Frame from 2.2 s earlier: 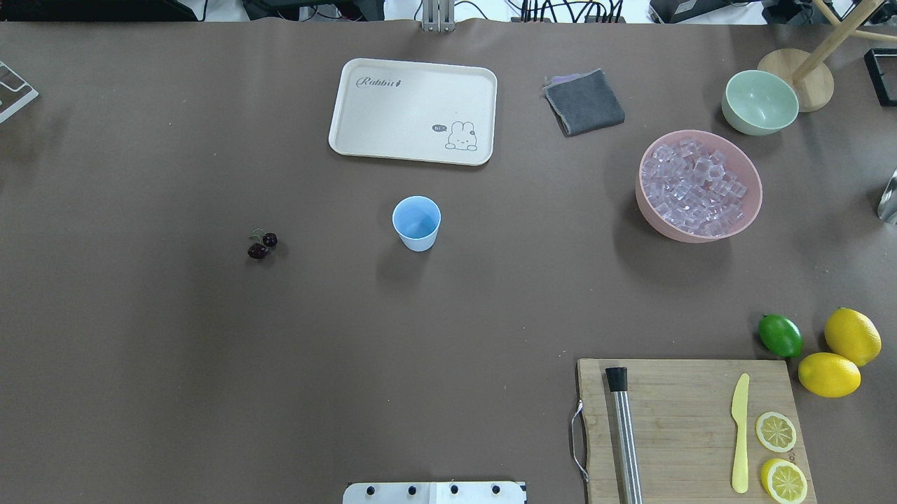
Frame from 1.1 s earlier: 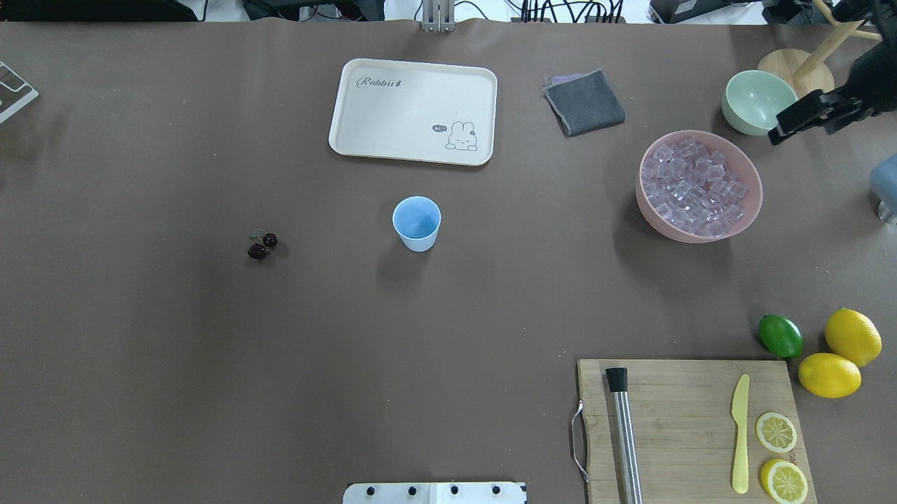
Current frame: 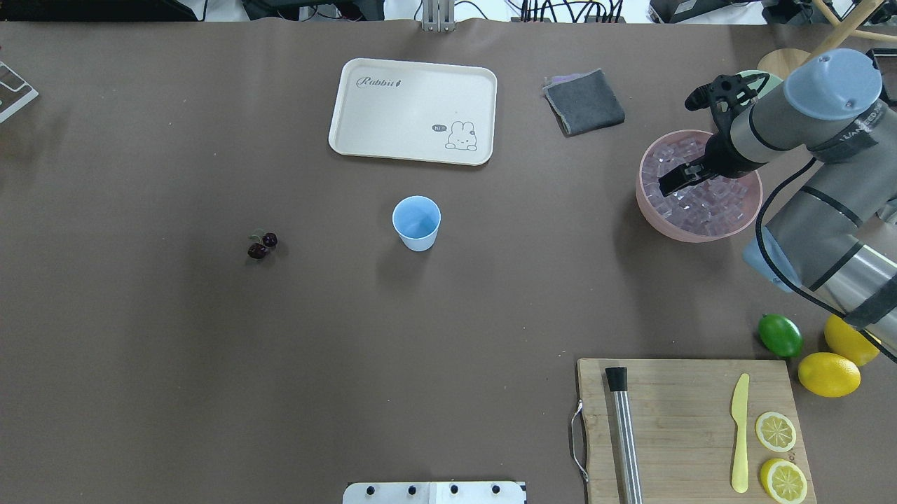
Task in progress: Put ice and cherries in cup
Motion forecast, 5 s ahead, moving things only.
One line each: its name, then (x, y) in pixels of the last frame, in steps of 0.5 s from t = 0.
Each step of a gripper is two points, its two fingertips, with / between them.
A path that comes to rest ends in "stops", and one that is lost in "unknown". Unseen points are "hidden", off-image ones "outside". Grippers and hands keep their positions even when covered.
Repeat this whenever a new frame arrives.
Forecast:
clear ice cube: (677, 190) (678, 190) (675, 189) (637, 172) (599, 156) (528, 152) (406, 169) hidden (413, 225) stops
robot's left gripper: outside outside outside outside outside outside outside outside/(4, 62) stops
robot's right gripper: (663, 190)/(706, 174) (666, 194)/(703, 180) (677, 191)/(689, 188) (681, 192)/(693, 188) (664, 161)/(677, 158) (489, 148)/(505, 148) (400, 174)/(415, 173) (403, 200)/(417, 199) (393, 207)/(427, 204) (425, 135)/(480, 132) (619, 101)/(666, 86)

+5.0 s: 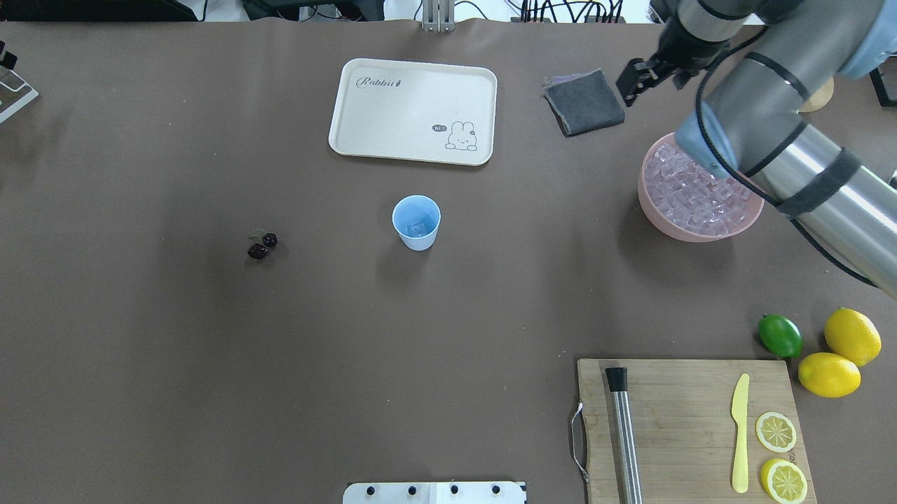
clear ice cube: (688, 178) (688, 178) (688, 178) (688, 178) (688, 178) (688, 178) (688, 178) (673, 151) (535, 137) (482, 163) (446, 195)
robot's left gripper: outside/(9, 61) outside/(17, 61) outside/(19, 62) outside/(22, 65) outside/(24, 66) outside/(26, 70) stops
robot's right gripper: (627, 103)/(673, 87) (706, 133)/(750, 111) (693, 160)/(736, 137) (683, 175)/(726, 151) (684, 181)/(720, 160) (691, 181)/(714, 167) (698, 180)/(708, 174) (678, 159)/(689, 153) (530, 139)/(544, 136) (404, 173)/(418, 172) (411, 204)/(424, 203)

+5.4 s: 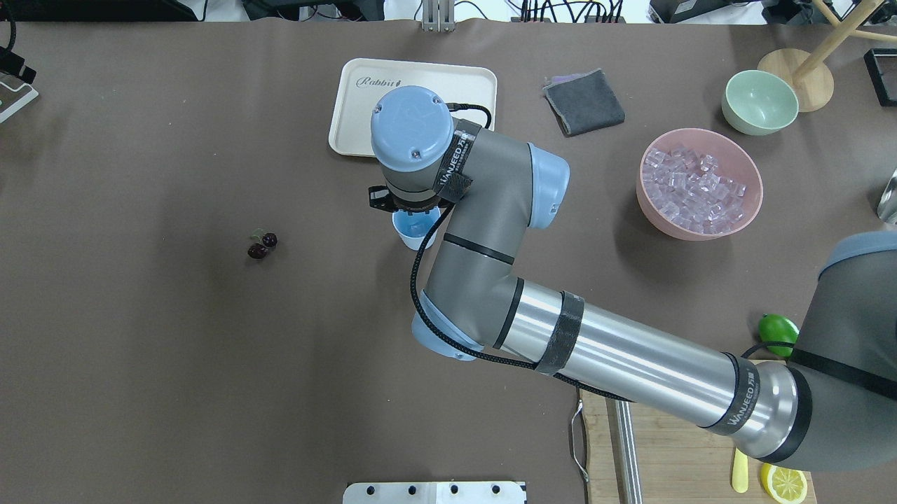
clear ice cube: (664, 179) (664, 179) hidden (664, 179) (664, 179) (664, 179) (666, 176) (670, 163) (674, 151) (632, 145) (486, 152)
robot's right gripper: (411, 209)/(425, 207) (425, 180)/(474, 176) (573, 132)/(628, 119) (655, 146)/(703, 130) (669, 162)/(714, 146) (666, 175)/(710, 161) (661, 183)/(704, 169) (670, 182)/(688, 177) (673, 175)/(684, 171) (634, 126)/(647, 123) (473, 152)/(488, 151)

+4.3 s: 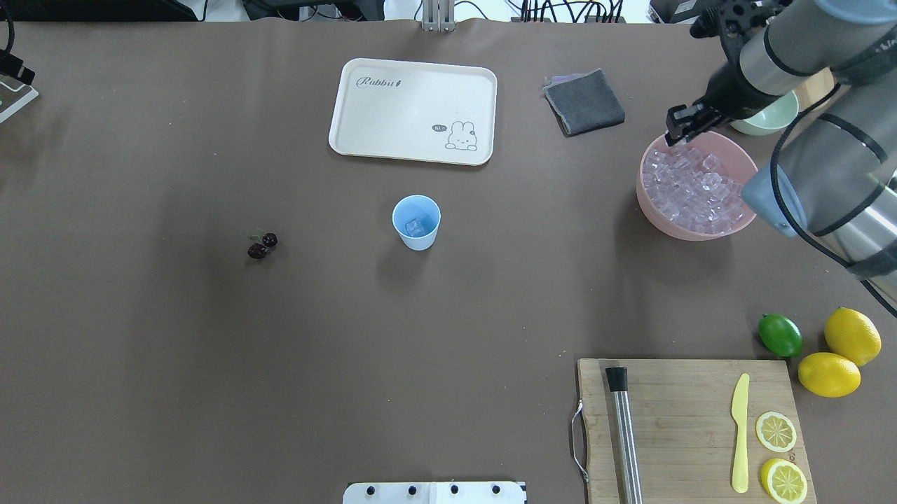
clear ice cube: (677, 143) (531, 150) hidden hidden hidden (413, 224) stops
robot's left gripper: outside/(27, 77) outside/(27, 77) outside/(28, 77) outside/(36, 81) outside/(38, 85) outside/(37, 86) outside/(37, 87) outside/(39, 84) (9, 45)/(59, 64) (84, 61)/(132, 78) (140, 108)/(186, 124)
robot's right gripper: (665, 142)/(678, 139) (517, 133)/(532, 132) (419, 195)/(434, 193) (409, 219)/(424, 217) (410, 217)/(424, 215) (414, 203)/(428, 201) (408, 199)/(423, 198) (384, 195)/(437, 190) (434, 135)/(491, 134) (647, 103)/(702, 95) (798, 123)/(850, 106)

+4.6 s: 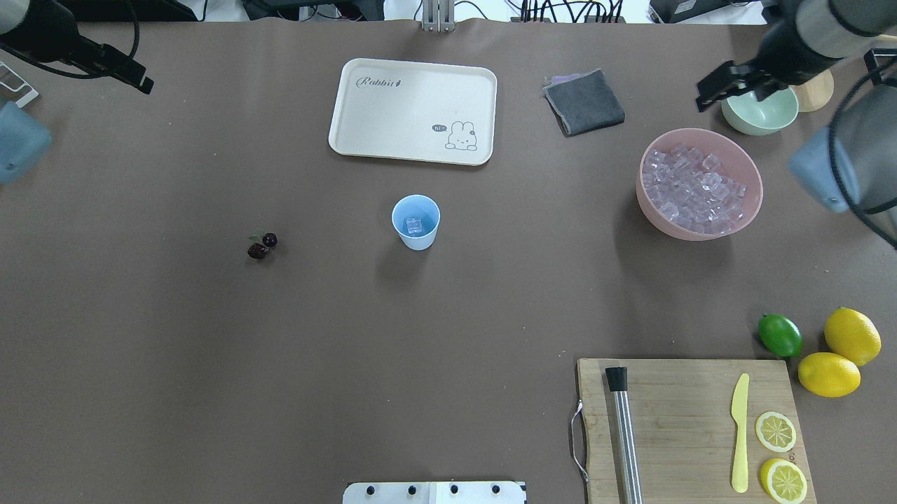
pair of dark cherries: (262, 246) (262, 246) (262, 246) (262, 246) (262, 246) (262, 246) (262, 246) (267, 246) (272, 246) (285, 228) (337, 196)
robot's left gripper: (98, 70)/(146, 86) (156, 123)/(201, 138) (191, 158)/(236, 173) (237, 204)/(280, 219) (256, 230)/(298, 246) (259, 230)/(299, 245) (258, 232)/(295, 246) (258, 235)/(292, 247) (269, 234)/(288, 241) (278, 220)/(287, 222) (332, 186)/(341, 188)
robot's right gripper: (694, 106)/(748, 96) (829, 130)/(879, 110) outside outside outside outside outside outside outside stops

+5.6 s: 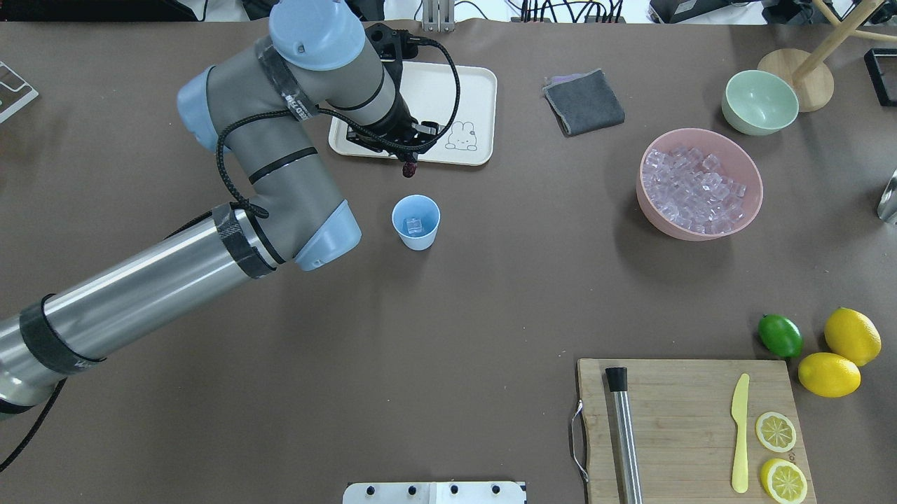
pair of dark cherries: (409, 167) (409, 189) (410, 209) (414, 217) (419, 227) stops
robot's left gripper: (405, 155)/(413, 156) (401, 167)/(409, 167) (407, 198)/(416, 199) (410, 207)/(419, 207) (416, 216)/(425, 217) (409, 212)/(429, 213) (385, 196)/(433, 200) (298, 155)/(350, 157) (173, 119)/(228, 124) (10, 129)/(73, 142) outside

